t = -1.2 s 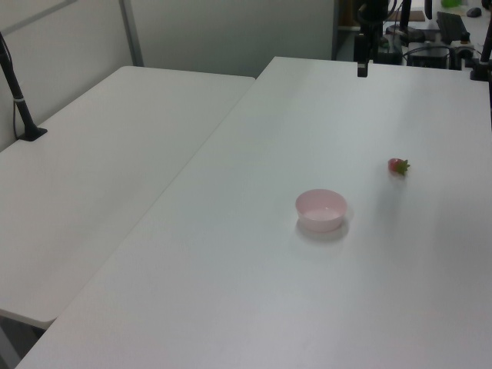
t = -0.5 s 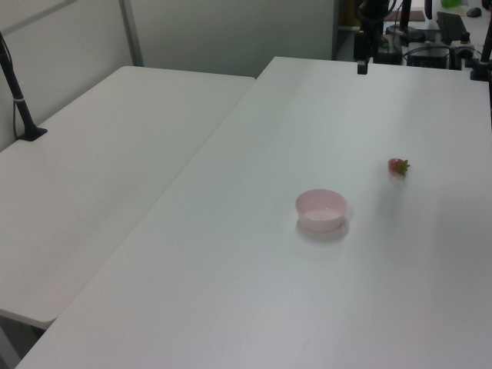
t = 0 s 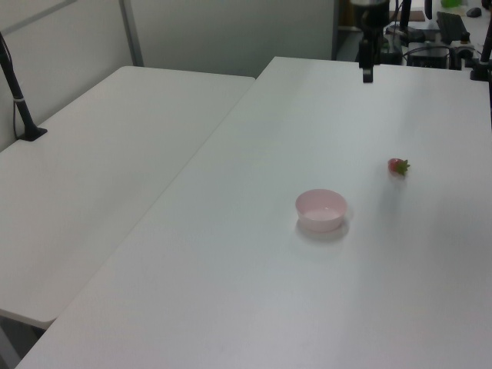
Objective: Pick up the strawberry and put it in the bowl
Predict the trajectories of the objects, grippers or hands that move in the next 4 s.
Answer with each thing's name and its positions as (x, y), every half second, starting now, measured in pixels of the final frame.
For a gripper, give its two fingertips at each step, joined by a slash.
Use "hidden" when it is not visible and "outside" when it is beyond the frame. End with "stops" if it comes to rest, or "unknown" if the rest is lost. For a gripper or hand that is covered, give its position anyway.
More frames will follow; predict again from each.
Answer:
red strawberry: (398, 166) (398, 166) (398, 166) (399, 164) (395, 146) (365, 127) (327, 158) (317, 211) (318, 218)
gripper: (375, 63)/(367, 79) (389, 103)/(386, 120) (402, 140)/(386, 157) (406, 163)/(393, 177) (400, 168)/(398, 170) (363, 123)/(362, 124) (322, 172)/(320, 174) (317, 185)/(306, 201) (335, 112)/(323, 130)

